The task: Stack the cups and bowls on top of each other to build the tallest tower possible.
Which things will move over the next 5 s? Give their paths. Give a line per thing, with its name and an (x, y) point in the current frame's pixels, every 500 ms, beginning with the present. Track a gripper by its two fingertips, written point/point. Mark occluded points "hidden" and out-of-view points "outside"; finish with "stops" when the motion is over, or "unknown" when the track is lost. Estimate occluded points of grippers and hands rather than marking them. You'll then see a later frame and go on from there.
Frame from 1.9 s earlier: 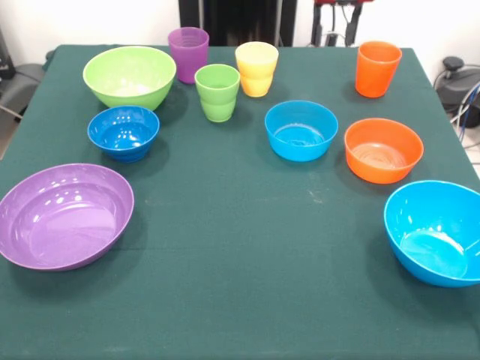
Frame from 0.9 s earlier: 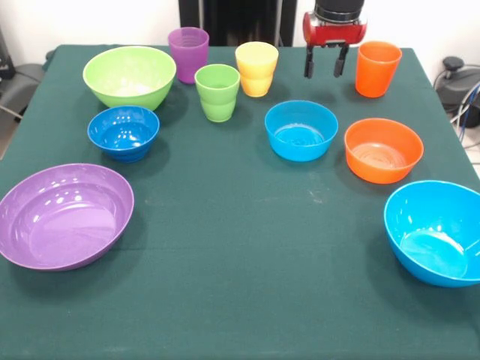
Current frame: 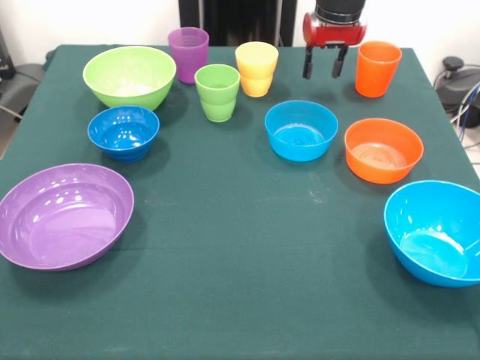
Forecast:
gripper: (335, 76)/(314, 77) (333, 81)/(312, 81) (330, 87)/(309, 88) (323, 91)/(303, 91) (321, 92)/(300, 93) stops

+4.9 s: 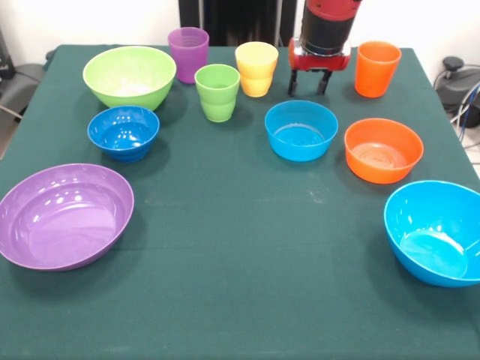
small translucent blue bowl: (301, 130) (301, 130) (301, 130) (301, 130) (301, 130) (301, 130) (301, 130) (301, 130) (301, 130) (310, 130) (312, 132)
gripper: (319, 94)/(298, 94) (319, 95)/(298, 94) (319, 95)/(298, 94) (319, 95)/(298, 95) (316, 102)/(294, 100) (315, 96)/(290, 93) (317, 85)/(291, 80) (302, 94)/(276, 89) (293, 129)/(268, 125) (287, 140)/(264, 136) (288, 141)/(264, 137)

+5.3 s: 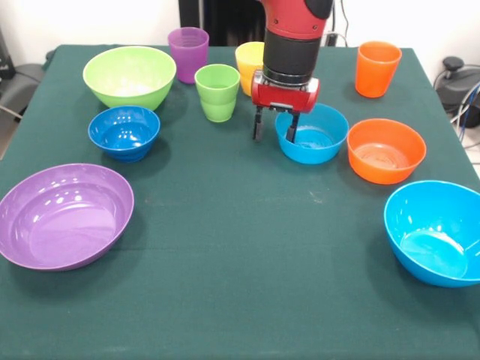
small translucent blue bowl: (312, 133) (312, 142) (311, 153) (302, 165) (296, 169) (292, 173) (288, 177) stops
gripper: (288, 146)/(264, 142) (289, 160)/(264, 156) (292, 178)/(266, 175) (283, 188)/(256, 185) (272, 189)/(245, 186) (276, 196)/(249, 194) (268, 199)/(240, 197) (269, 197)/(241, 195) (270, 184)/(241, 182) (271, 168)/(240, 166) (273, 159)/(243, 157)

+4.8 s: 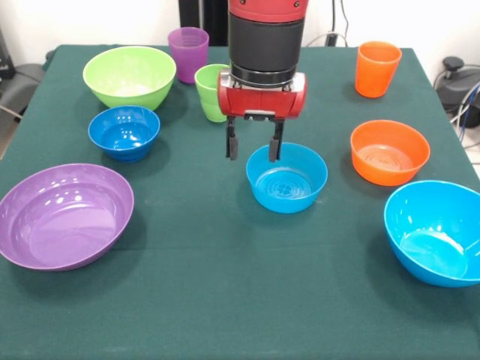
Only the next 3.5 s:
gripper: (272, 160)/(241, 158) (281, 154)/(250, 152) (297, 138)/(266, 137) (304, 130)/(273, 129) (331, 127)/(299, 126) (373, 124)/(341, 124) (395, 143)/(363, 142) (396, 169)/(366, 167)

